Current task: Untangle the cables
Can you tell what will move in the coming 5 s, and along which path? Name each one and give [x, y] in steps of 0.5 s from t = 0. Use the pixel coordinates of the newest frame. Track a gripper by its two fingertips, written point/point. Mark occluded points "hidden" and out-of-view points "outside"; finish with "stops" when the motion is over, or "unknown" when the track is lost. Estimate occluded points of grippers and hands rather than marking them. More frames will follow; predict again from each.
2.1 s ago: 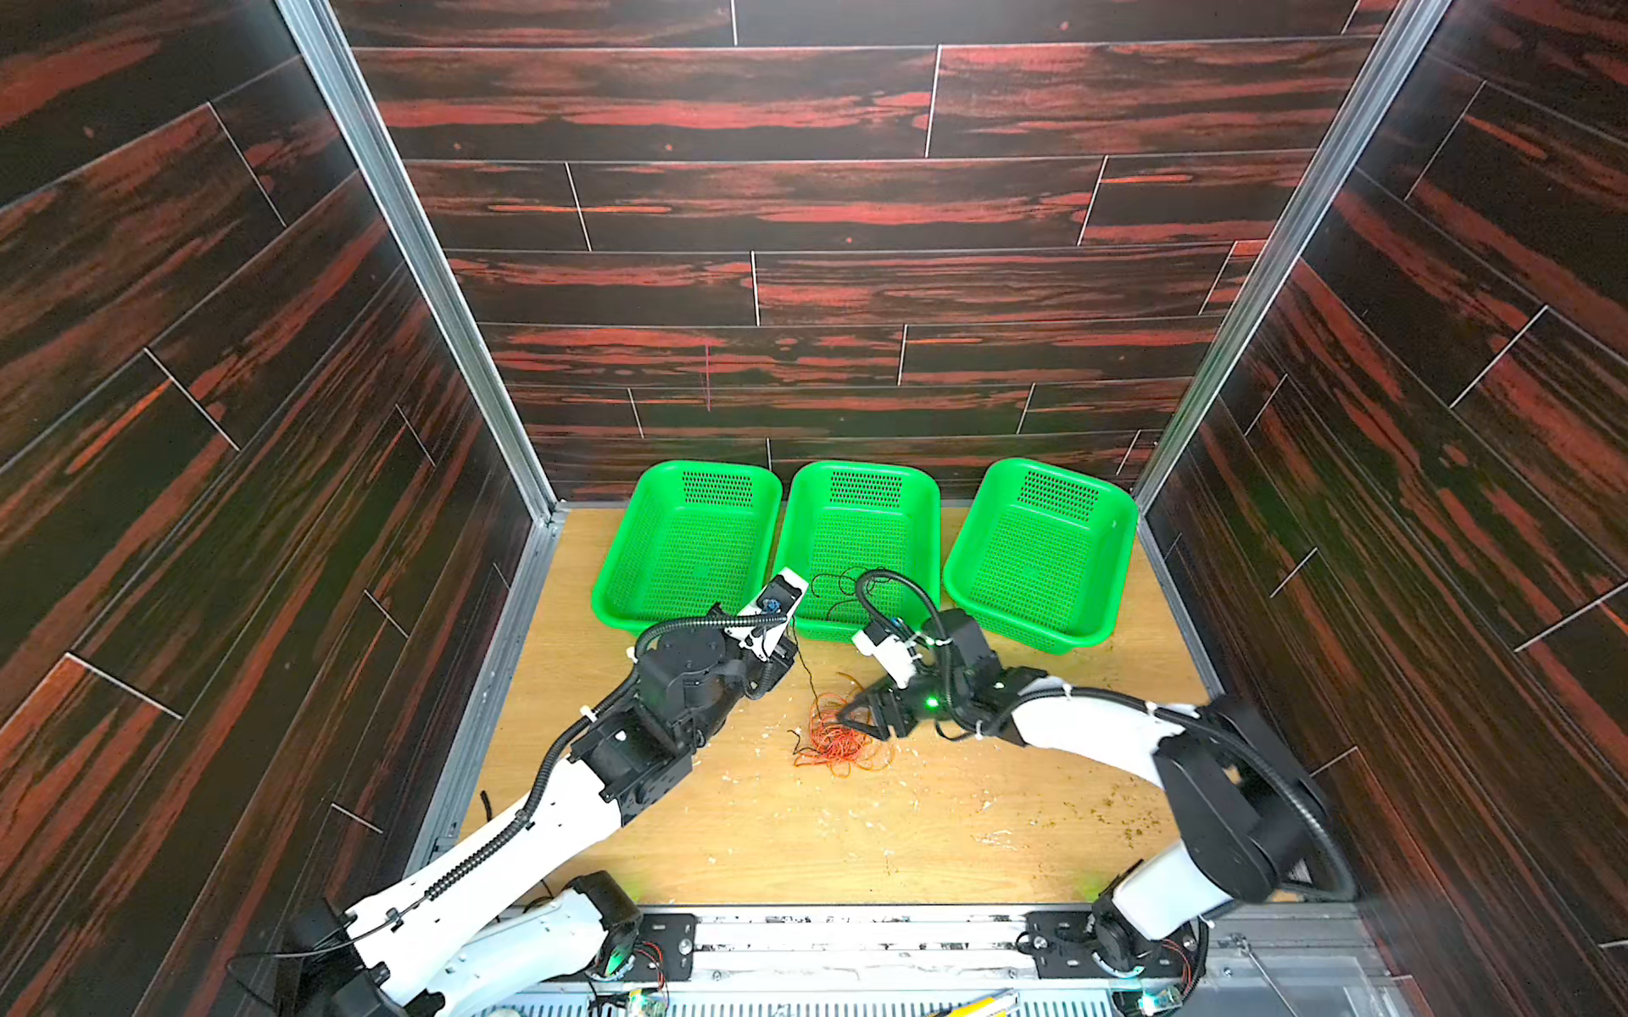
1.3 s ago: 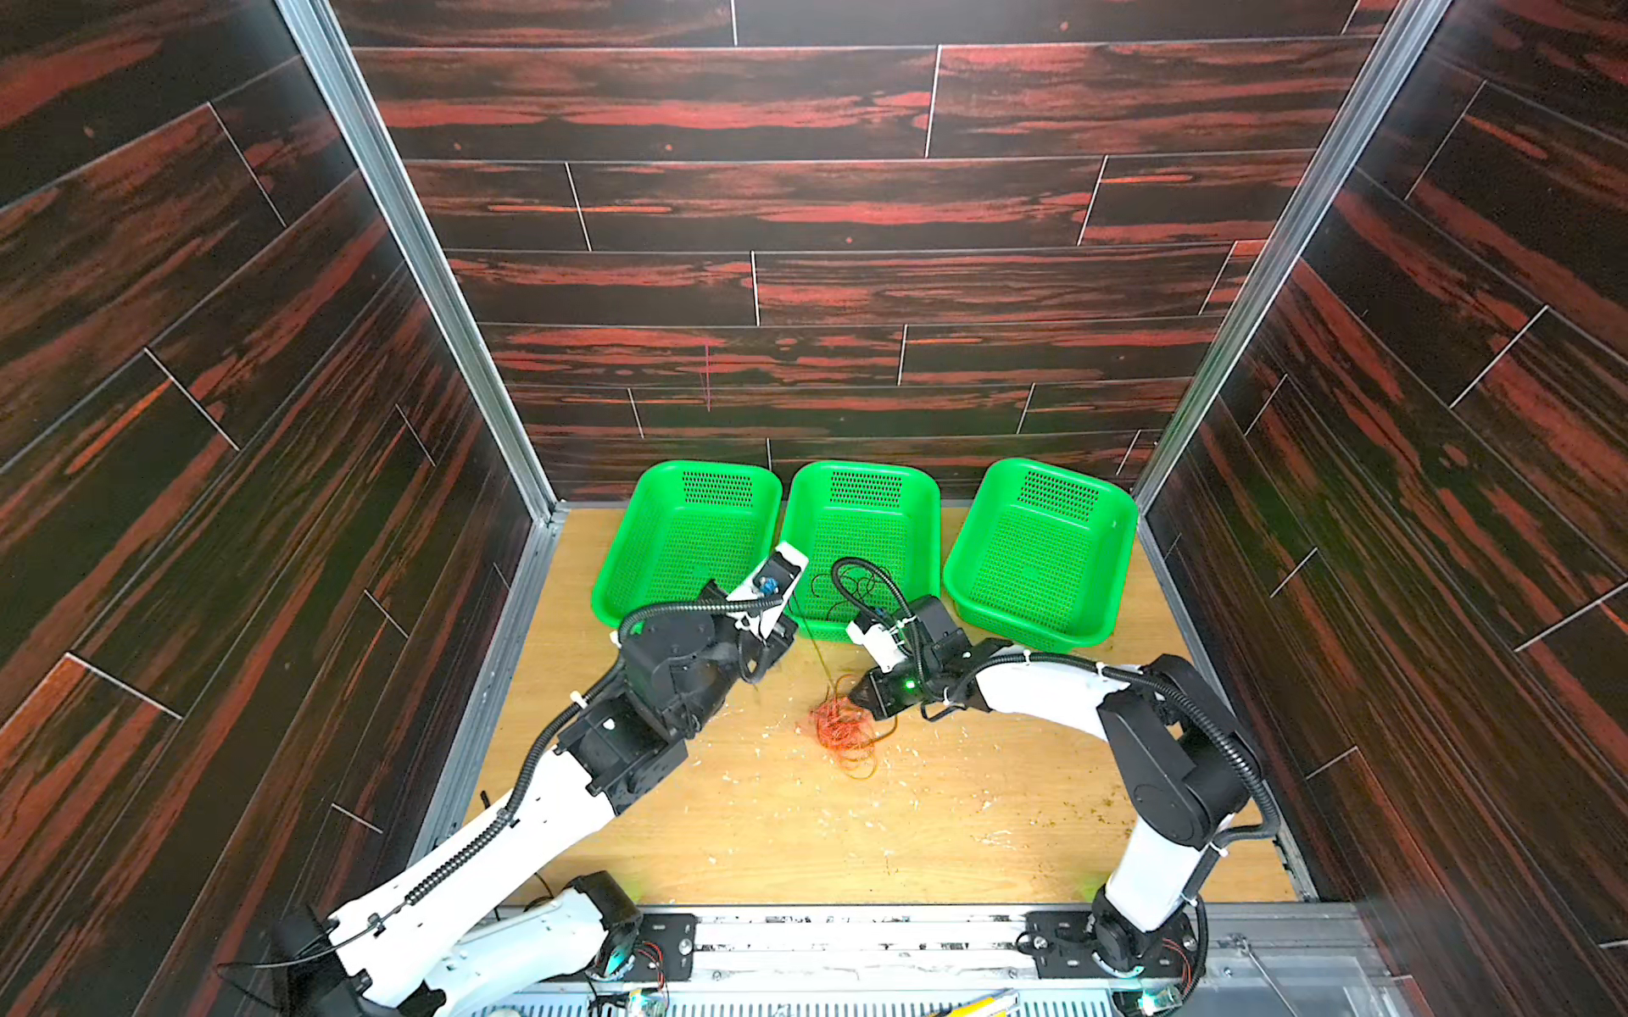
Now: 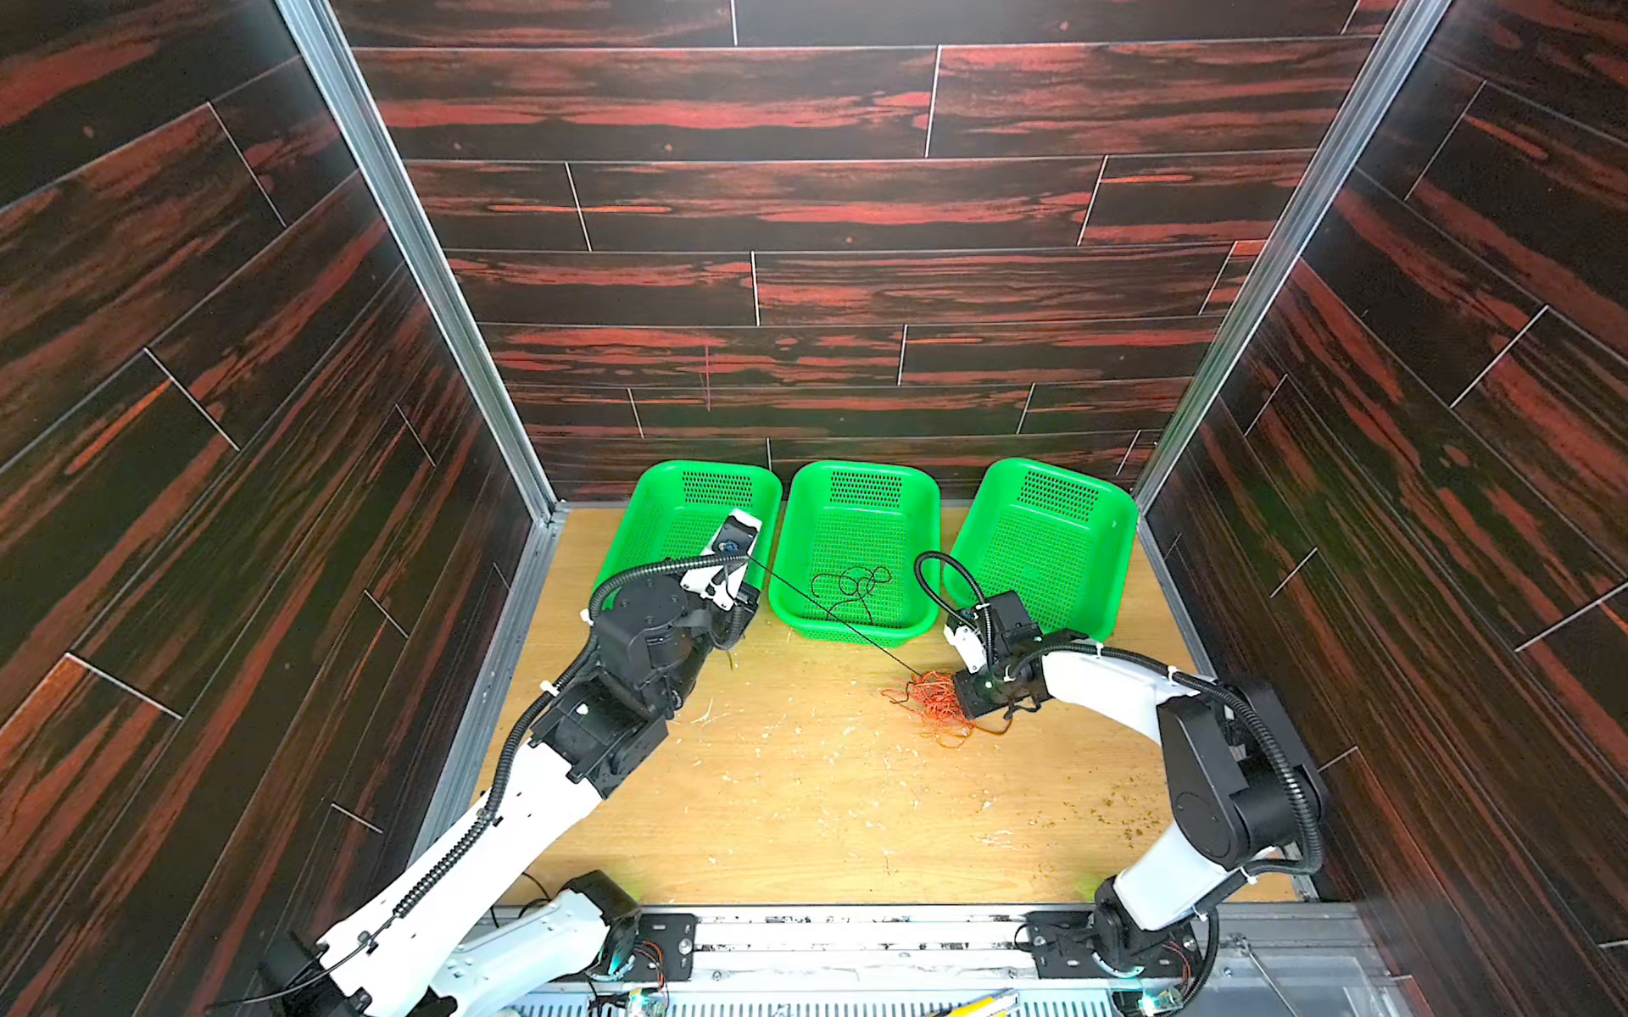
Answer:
thin black cable: [829, 631] [824, 620] [832, 646] [831, 646] [826, 652] [822, 664] [807, 666] [807, 683] [815, 703] [810, 707] [808, 714]
red and orange cable tangle: [939, 704] [941, 712] [908, 714] [908, 720] [908, 720] [908, 720] [909, 718] [911, 715] [908, 713] [900, 717] [889, 722]
thin orange cable: [939, 704] [941, 712] [903, 712] [903, 717] [903, 717] [903, 717] [904, 716] [906, 712] [903, 711] [895, 714] [884, 719]
robot's left gripper: [733, 539]/[734, 540] [744, 535]/[746, 537] [780, 541]/[782, 542] [788, 545]/[789, 546] [761, 570]/[763, 571] [707, 625]/[753, 640] [642, 623]/[718, 637] [694, 654]/[742, 698] [748, 664]/[782, 714] [816, 654]/[842, 692] [833, 646]/[855, 678]
robot's right gripper: [967, 698]/[968, 697] [963, 705]/[978, 698] [938, 676]/[961, 659] [869, 701]/[887, 674] [864, 672]/[864, 671] [865, 687]/[866, 686] [868, 689]/[869, 689] [881, 659]/[882, 658] [875, 660]/[876, 659] [868, 678]/[869, 677] [860, 685]/[860, 684]

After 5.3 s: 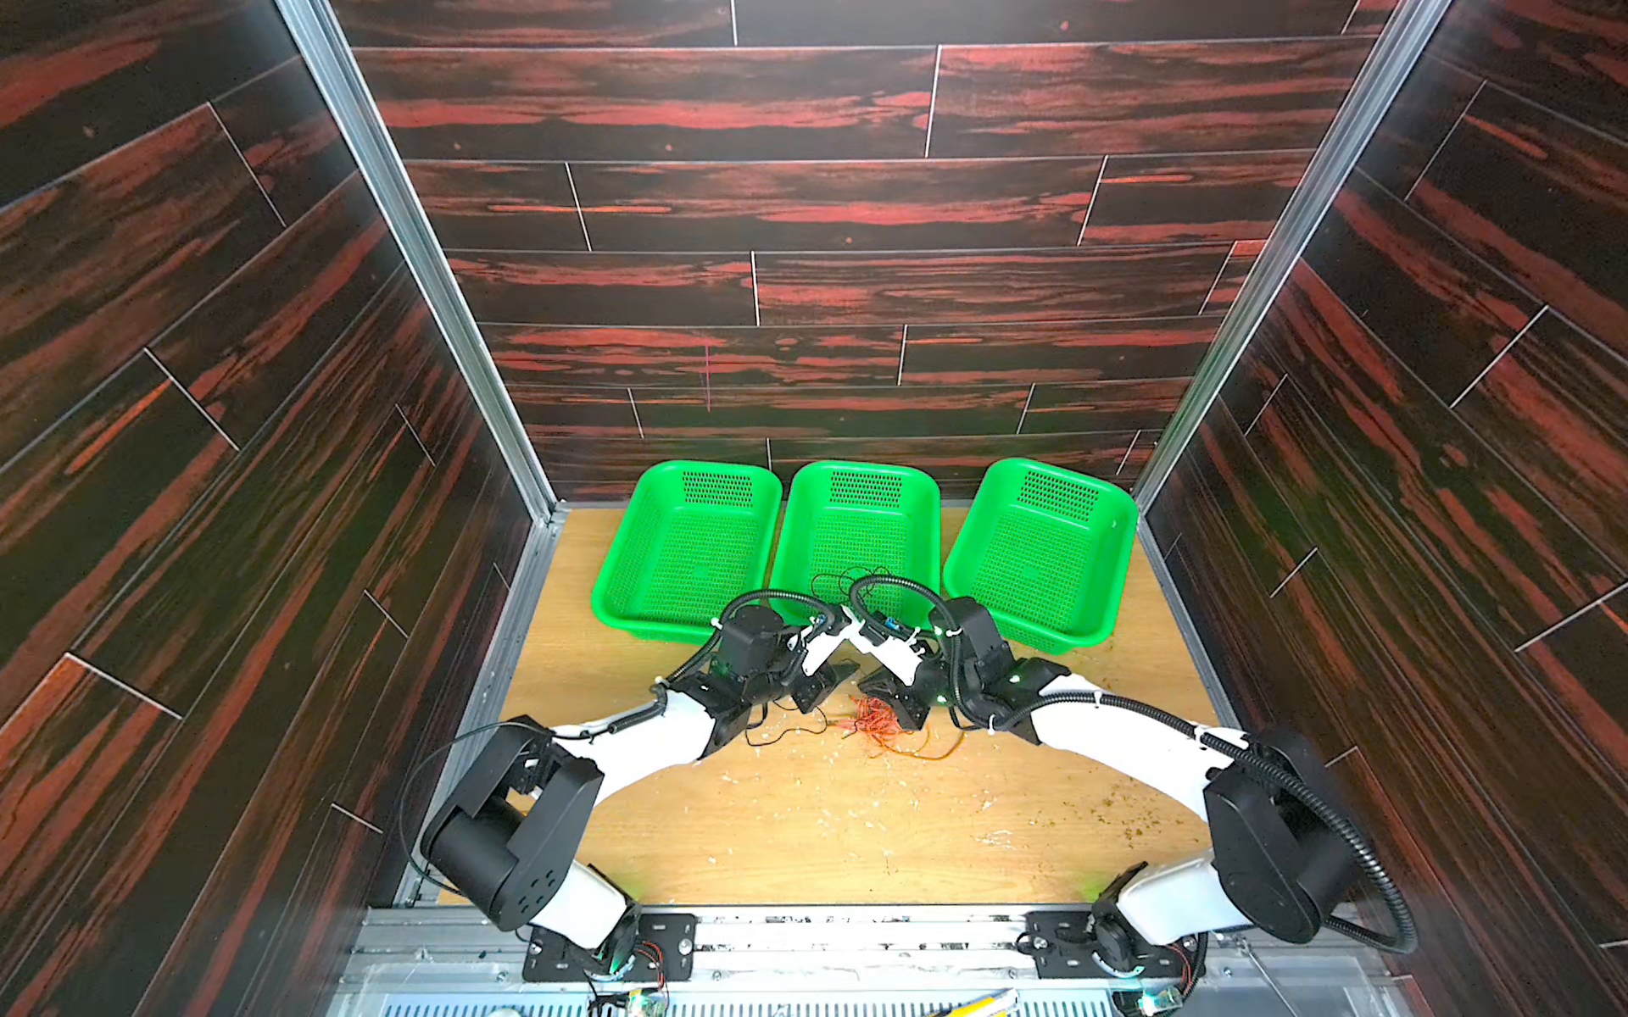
red and orange cable tangle: [883, 725] [884, 725] [881, 725] [855, 725] [850, 716] [888, 680] [906, 657] [861, 682] [837, 700] [837, 706] [837, 715]
thin orange cable: [878, 722] [878, 722] [876, 722] [852, 722] [848, 716] [880, 682] [896, 660] [852, 686] [829, 703] stops
robot's left gripper: [842, 645]/[859, 668] [857, 658]/[857, 659] [861, 663]/[861, 665] [860, 663]/[861, 664] [846, 643]/[846, 644] [827, 624]/[827, 625] [803, 605]/[804, 606] [822, 605]/[823, 606] [831, 613]/[832, 614] [841, 621]/[842, 622] [848, 629]/[849, 631]
robot's right gripper: [860, 687]/[860, 686] [862, 702]/[873, 684] [876, 703]/[898, 671] [857, 713]/[870, 691] [864, 703]/[864, 702] [930, 672]/[932, 672] [983, 674]/[984, 674] [960, 674]/[983, 662] [881, 692]/[900, 653] [851, 703]/[859, 657] [843, 705]/[845, 675]

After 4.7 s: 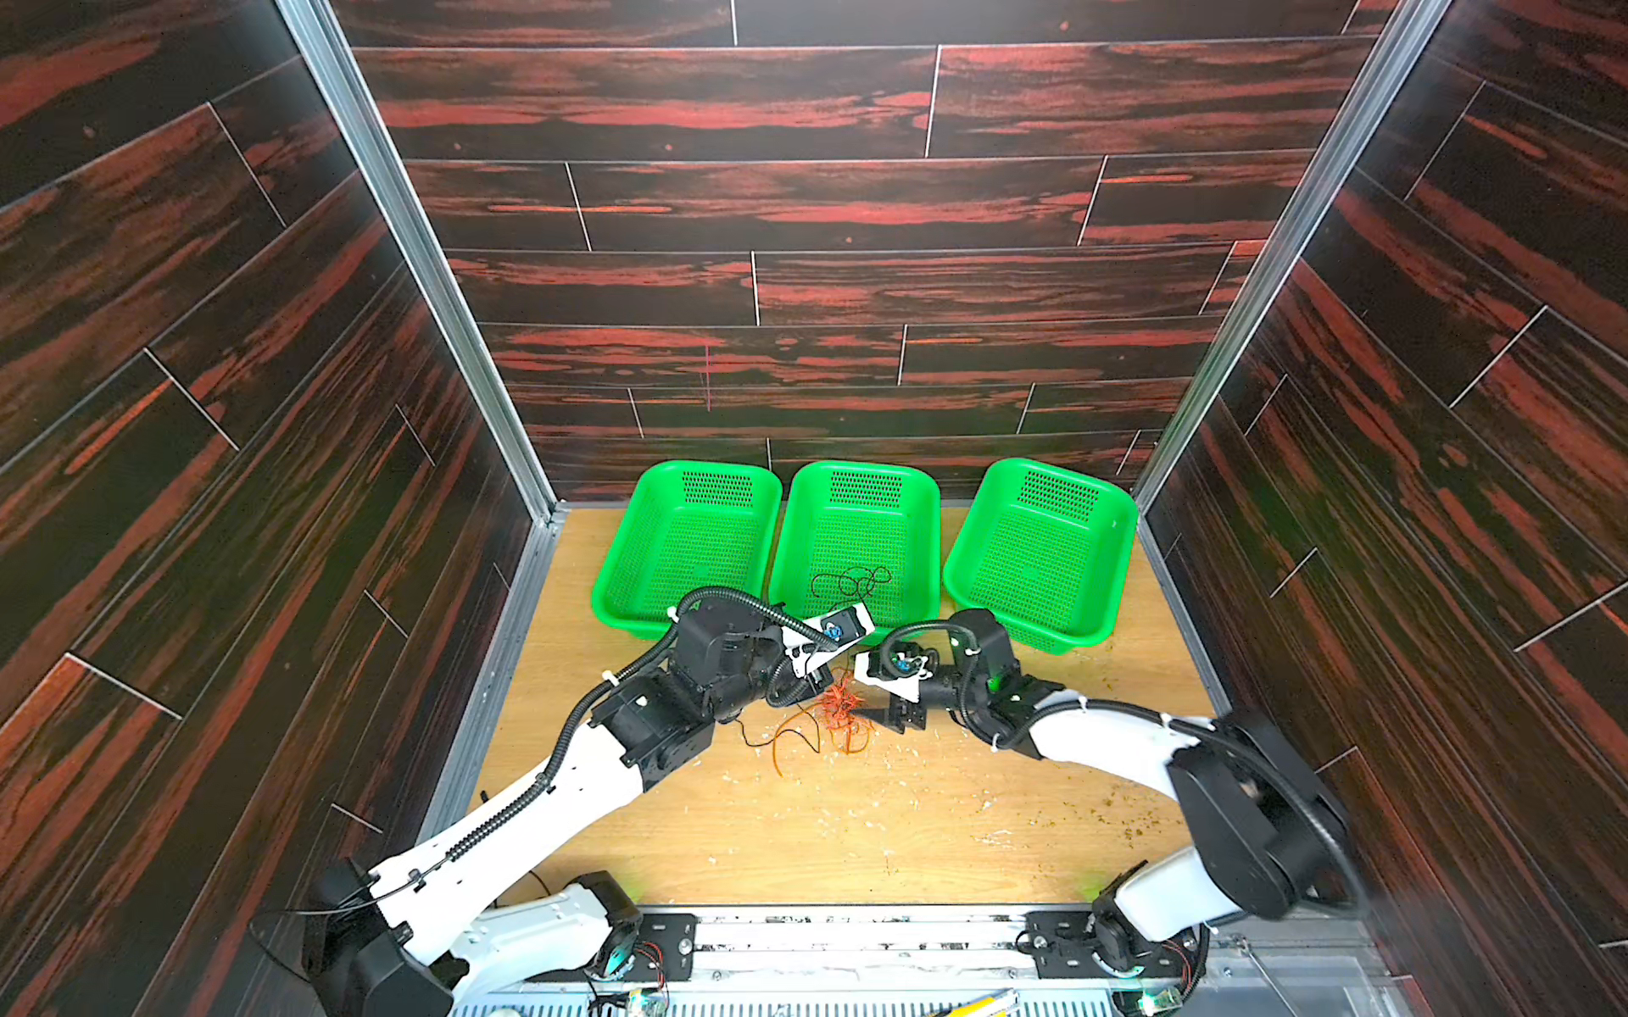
thin black cable: [786, 712] [785, 710] [782, 694] [786, 653] [822, 516] [837, 521] [847, 544] stops
red and orange cable tangle: [837, 709] [839, 715] [856, 710] [888, 725] [893, 732] [890, 727] [890, 727] [883, 721] [879, 719] [883, 728] [885, 742]
thin orange cable: [829, 712] [834, 715] [848, 708] [865, 712] [867, 717] [860, 712] [859, 712] [855, 713] [853, 715] [859, 722] [865, 732]
robot's left gripper: [846, 627]/[847, 629] [842, 623]/[843, 624] [800, 558]/[801, 559] [781, 497]/[782, 498] [815, 274]/[817, 275] [849, 387]/[850, 388] [819, 456]/[865, 487] [766, 492]/[818, 530] [832, 667]/[849, 696] [859, 693]/[868, 712] [868, 706]/[868, 708]
robot's right gripper: [846, 709]/[851, 661] [851, 702]/[851, 700] [879, 704]/[879, 701] [911, 708]/[911, 706] [919, 724]/[920, 722] [913, 714]/[914, 712] [911, 712]/[911, 710] [906, 694]/[907, 692] [897, 697]/[897, 695] [895, 703]/[897, 696] [898, 703]/[908, 679]

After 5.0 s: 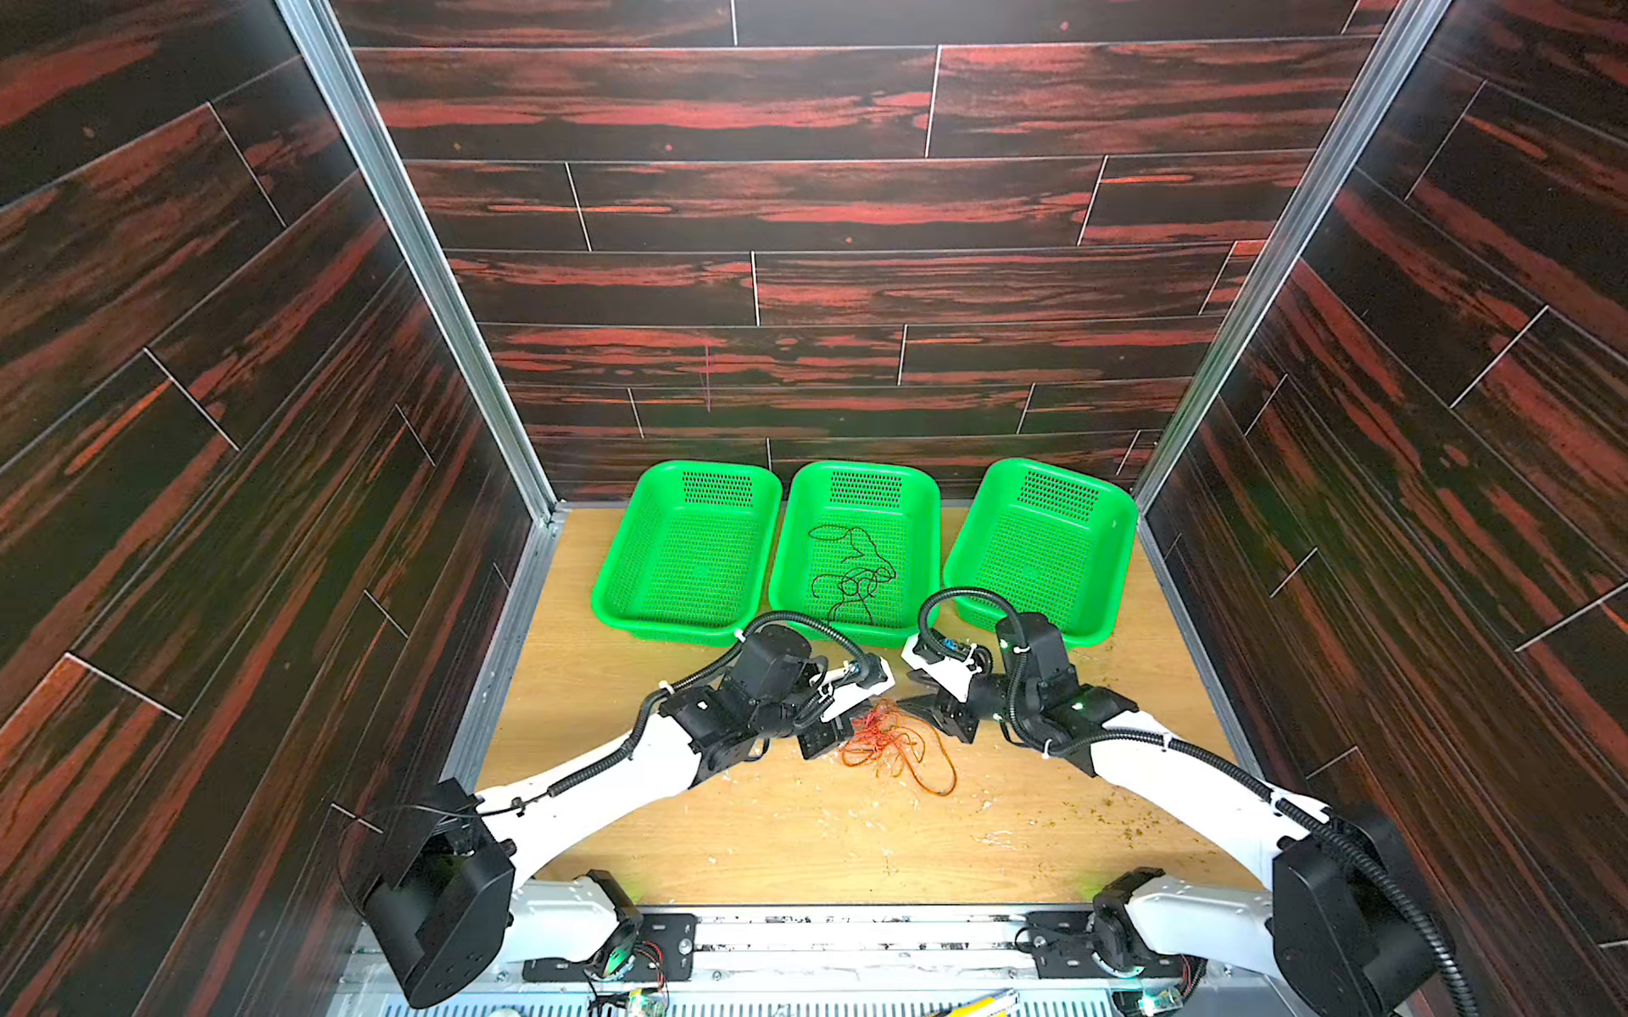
red and orange cable tangle: [885, 742] [888, 745] [890, 747] [890, 747] [890, 747] [837, 740] [831, 729] [825, 719] [838, 713] [856, 708] [874, 703]
thin orange cable: [865, 732] [867, 735] [872, 737] [872, 737] [872, 737] [829, 725] [828, 717] [827, 708] [840, 701] [857, 693] [874, 685]
robot's left gripper: [868, 706]/[868, 708] [857, 704]/[868, 727] [878, 700]/[886, 718] [883, 706]/[884, 707] [889, 693]/[890, 694] [857, 635]/[857, 637] [845, 619]/[846, 620] [875, 617]/[875, 618] [872, 604]/[873, 605] [895, 600]/[896, 601] [905, 592]/[906, 593]
robot's right gripper: [898, 703]/[908, 679] [892, 710]/[902, 687] [905, 721]/[917, 698] [891, 715]/[900, 690] [875, 709]/[878, 690] [902, 697]/[902, 696] [895, 697]/[902, 664] [851, 727]/[853, 686] [867, 691]/[883, 656] [867, 697]/[891, 667] [875, 677]/[887, 667]

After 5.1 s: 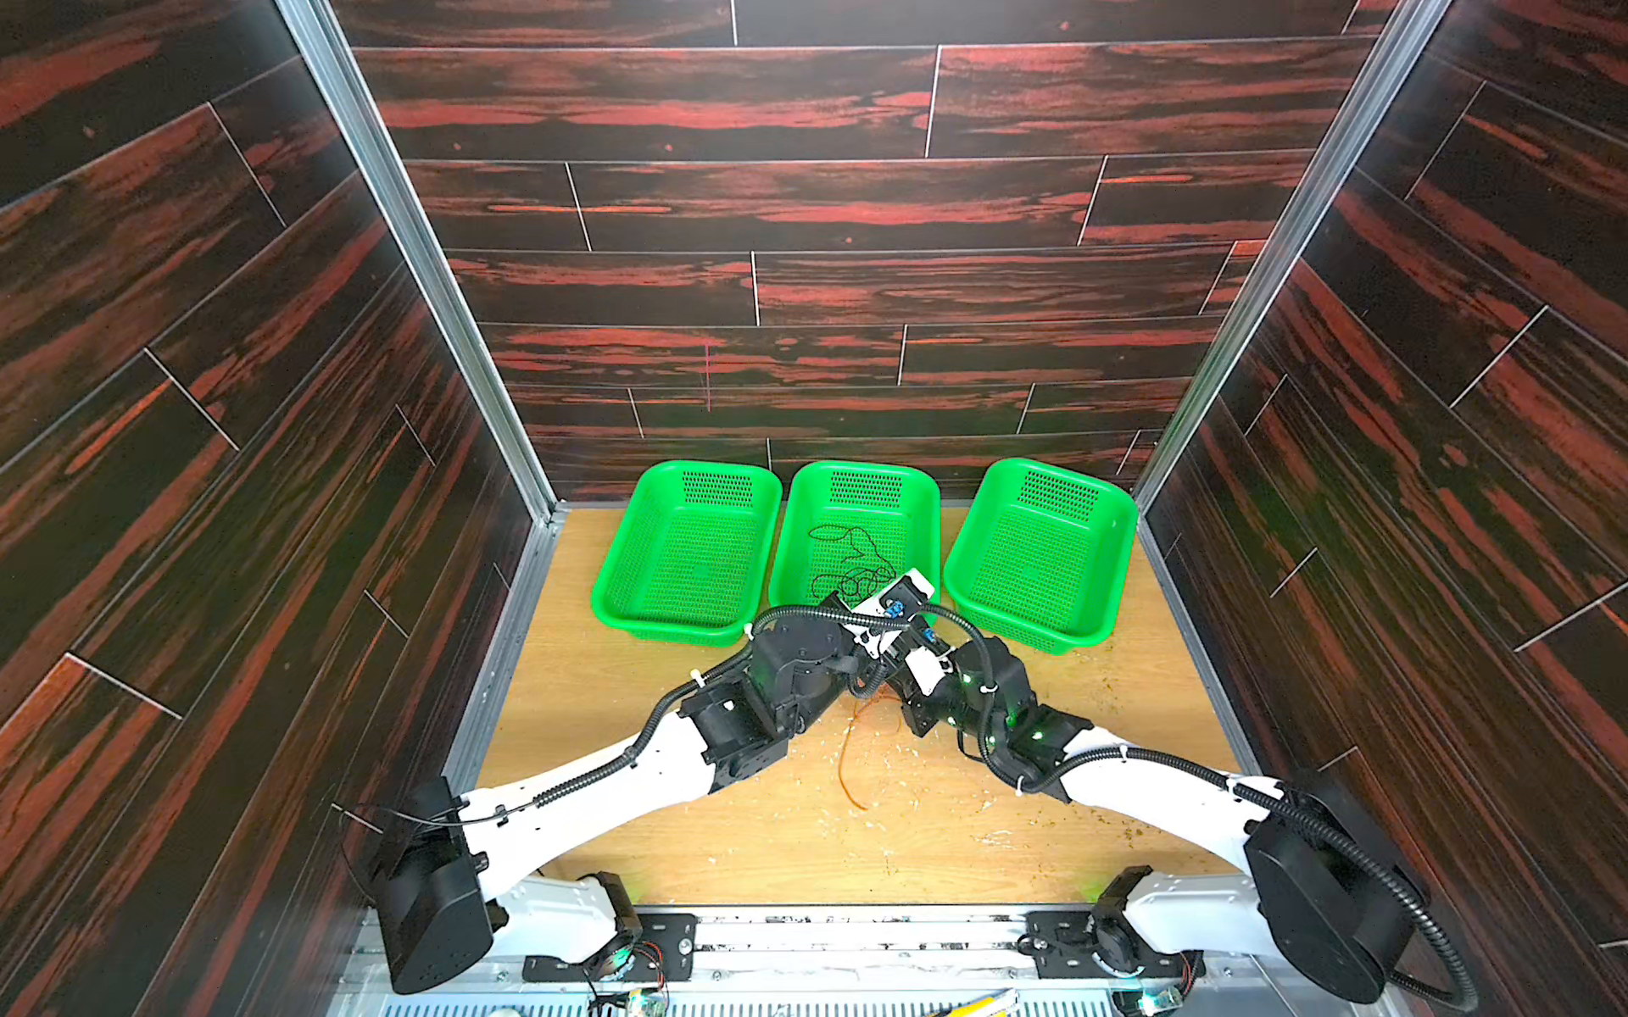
red and orange cable tangle: [878, 702] [887, 691] [890, 671] [907, 688] [937, 694] [951, 695] [944, 705] [930, 716] [922, 715] [910, 719] [896, 733]
thin orange cable: [878, 684] [872, 665] [861, 636] [845, 624] [749, 595] [672, 579] [678, 573] [678, 573] [675, 581] [671, 593] [669, 600]
robot's left gripper: [906, 592]/[907, 593] [850, 569]/[851, 570] [806, 559]/[807, 560] [772, 526]/[773, 527] [672, 469]/[674, 469] [664, 431]/[666, 432] [706, 437]/[707, 437] [702, 413]/[703, 414] [685, 471]/[686, 472] [643, 502]/[704, 518] [699, 524]/[755, 556]
robot's right gripper: [880, 672]/[884, 668] [905, 668]/[906, 666] [900, 670]/[901, 668] [932, 692]/[933, 691] [972, 692]/[973, 691] [984, 686]/[986, 685] [964, 702]/[965, 701] [947, 708]/[948, 706] [944, 706]/[945, 704] [938, 703]/[939, 701] [908, 719]/[908, 716]

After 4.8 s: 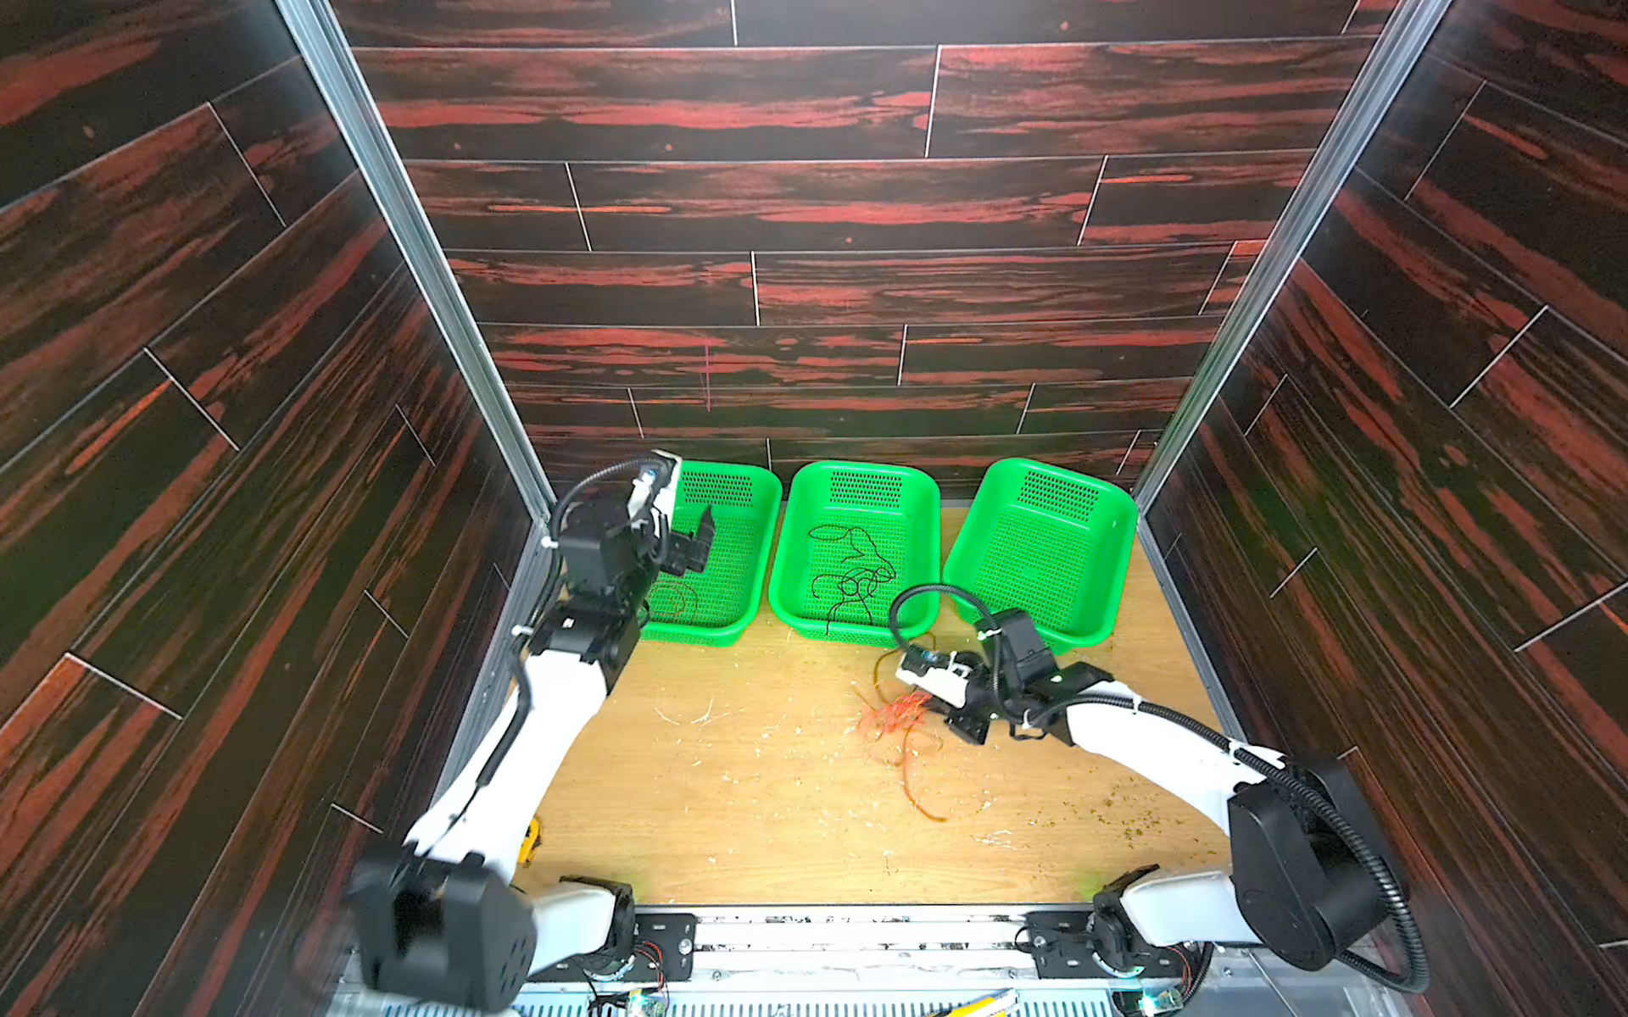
red and orange cable tangle: [903, 722] [885, 750] [890, 753] [890, 753] [890, 753] [890, 753] [883, 740] [874, 742] [861, 727] [853, 702] [854, 699]
robot's left gripper: [641, 487]/[710, 511] [776, 604]/[821, 639] [852, 640]/[892, 667] [828, 645]/[869, 673] [831, 651]/[859, 676] [827, 647]/[856, 675] [835, 636]/[873, 674] [852, 632]/[892, 666] [882, 644]/[883, 645] [881, 618]/[882, 619] [895, 614]/[896, 615]
robot's right gripper: [924, 706]/[924, 704] [908, 753]/[916, 709] [943, 719]/[979, 665] [919, 686]/[943, 675] [903, 679]/[922, 676] [896, 680]/[897, 680] [882, 637]/[883, 637] [873, 631]/[874, 630] [869, 633]/[884, 615] [909, 681]/[933, 653] [871, 705]/[888, 675]

